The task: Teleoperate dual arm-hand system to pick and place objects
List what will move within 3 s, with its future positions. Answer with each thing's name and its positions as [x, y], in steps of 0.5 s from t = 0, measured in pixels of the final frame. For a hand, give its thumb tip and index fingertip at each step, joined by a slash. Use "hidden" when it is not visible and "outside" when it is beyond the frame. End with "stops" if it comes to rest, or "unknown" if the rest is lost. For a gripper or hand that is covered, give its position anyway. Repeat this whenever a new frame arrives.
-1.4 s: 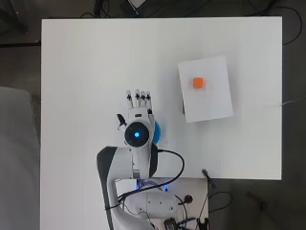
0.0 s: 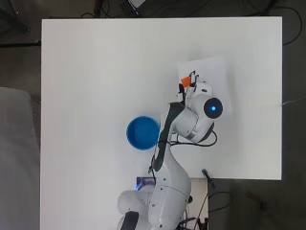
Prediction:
orange cube: [186, 82] [163, 101] [148, 118] [142, 138] [144, 135] hidden hidden
five-fingered robot hand: [181, 85]/[191, 75] [158, 105]/[167, 94] [143, 123]/[151, 112] [131, 137]/[148, 118] [131, 102]/[150, 79] [129, 94]/[148, 70] [127, 87]/[147, 62]

